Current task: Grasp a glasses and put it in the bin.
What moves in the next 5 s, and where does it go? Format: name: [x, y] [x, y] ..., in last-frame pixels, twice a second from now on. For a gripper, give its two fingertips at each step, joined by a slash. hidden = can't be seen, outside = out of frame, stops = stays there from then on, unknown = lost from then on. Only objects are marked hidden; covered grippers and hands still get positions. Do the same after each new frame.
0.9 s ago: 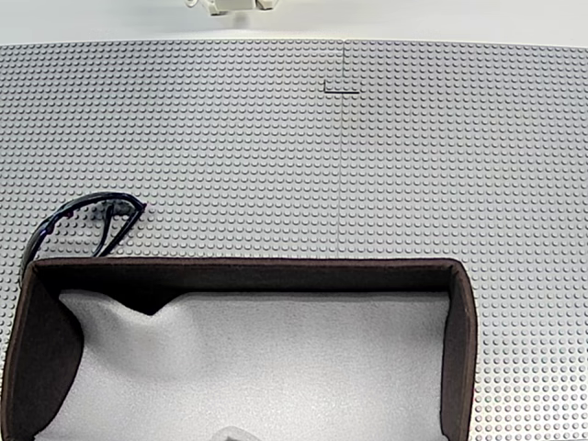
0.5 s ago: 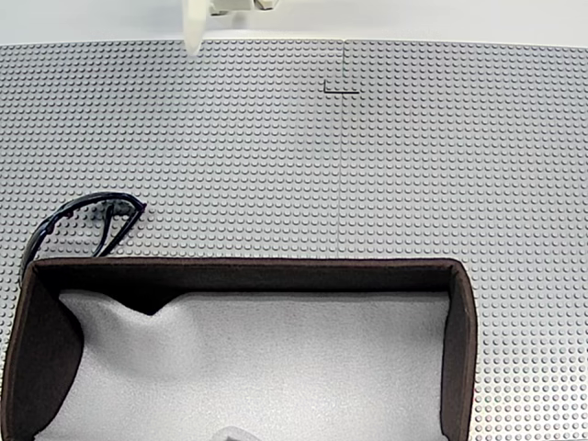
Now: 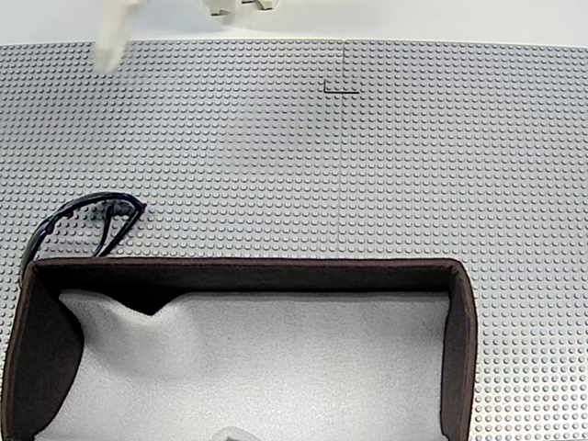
black and pink sunglasses: [75, 241] [75, 241] [72, 237] [59, 227] [39, 187] [65, 161] [106, 220] [168, 318] [248, 411] stops
white robot gripper: [104, 72]/[112, 68] [63, 161]/[83, 128] [75, 199]/[84, 178] [80, 196]/[83, 189] [59, 147]/[64, 146] [80, 120]/[85, 120] [123, 190]/[127, 185] [168, 259]/[170, 235] [216, 291]/[217, 243] outside outside

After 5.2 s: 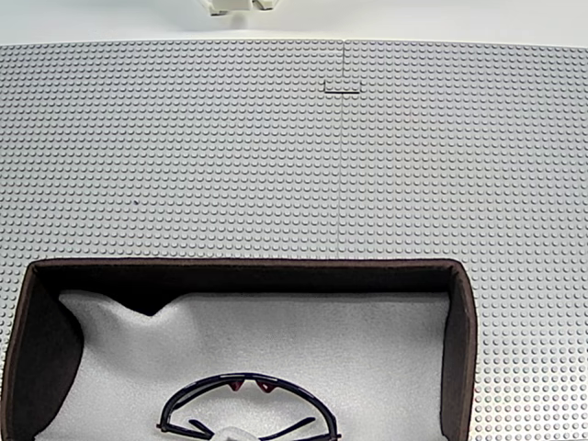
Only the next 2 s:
white robot gripper: outside outside [159, 58]/[163, 56] [174, 51]/[177, 49] [183, 49]/[186, 48]

